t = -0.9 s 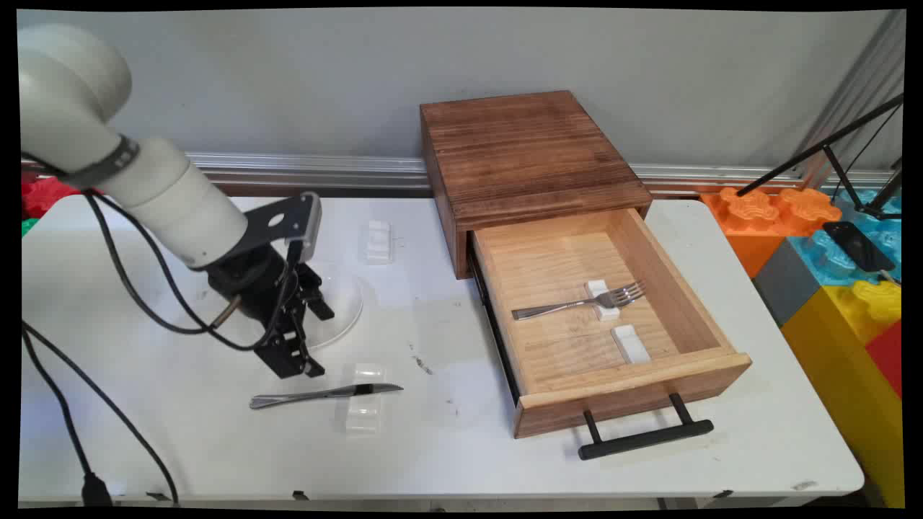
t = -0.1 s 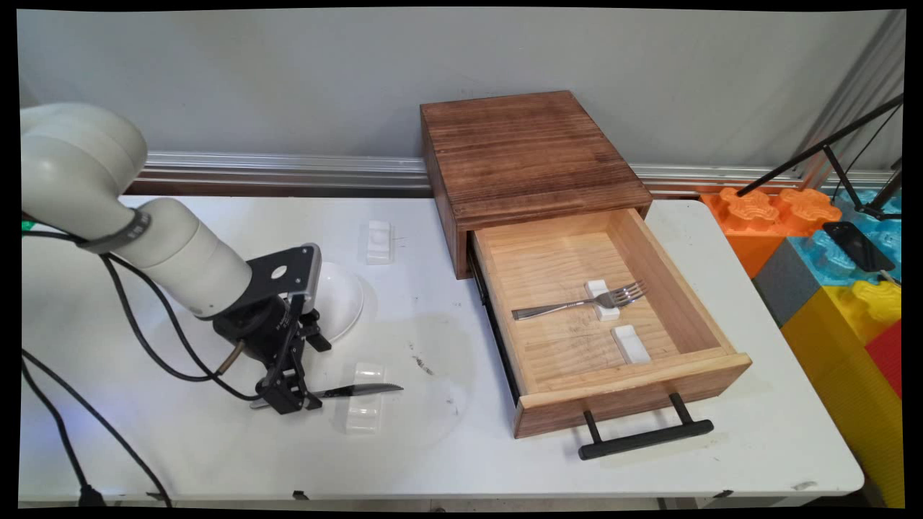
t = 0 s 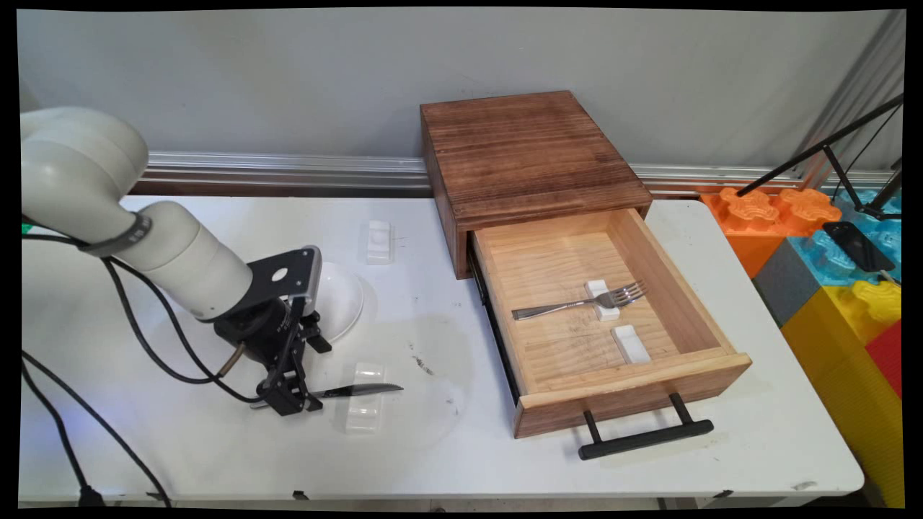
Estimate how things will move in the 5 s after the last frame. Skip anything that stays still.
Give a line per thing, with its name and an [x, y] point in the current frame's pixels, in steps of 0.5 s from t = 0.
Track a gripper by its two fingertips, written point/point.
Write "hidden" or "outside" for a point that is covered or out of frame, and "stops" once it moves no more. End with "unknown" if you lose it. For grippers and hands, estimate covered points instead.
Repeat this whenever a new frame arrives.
silver table knife: [326, 394] [326, 394] [326, 393] [326, 388] [324, 383] [323, 369] [344, 345] [398, 317] [467, 295] [527, 289] [588, 284]
black robot gripper: [317, 407]/[326, 347] [322, 414]/[331, 357] [325, 415]/[333, 361] [326, 400]/[331, 376] [324, 391]/[328, 380] [322, 378]/[326, 366] [343, 353]/[347, 342] [396, 326]/[398, 315] [464, 305]/[462, 293] [523, 300]/[520, 289] [583, 295]/[579, 284]

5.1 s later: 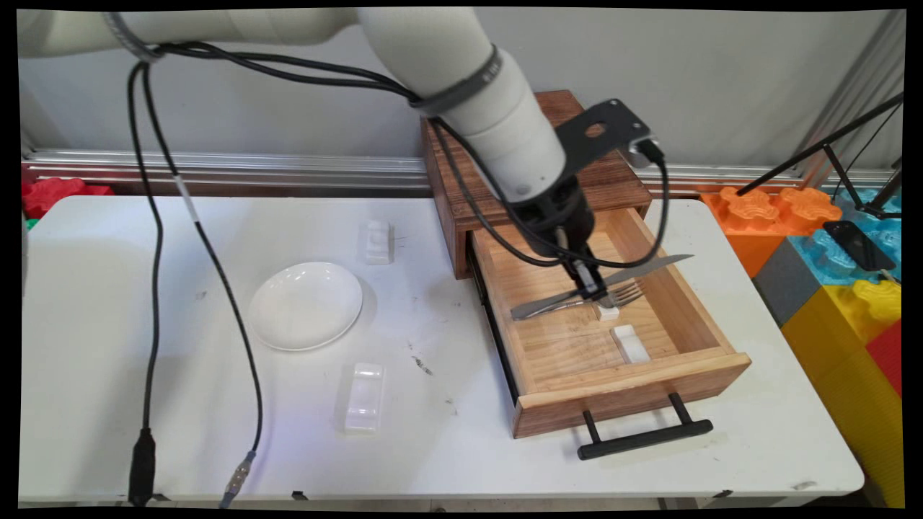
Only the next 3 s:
silver table knife: [604, 283] [620, 296] [623, 314] [619, 327] [616, 333] [609, 338] [598, 346]
black robot gripper: [598, 294]/[594, 283] [614, 308]/[610, 296] [617, 325]/[613, 314] [613, 338]/[609, 327] [610, 344]/[606, 333] [609, 351]/[602, 327] [614, 360]/[597, 310]

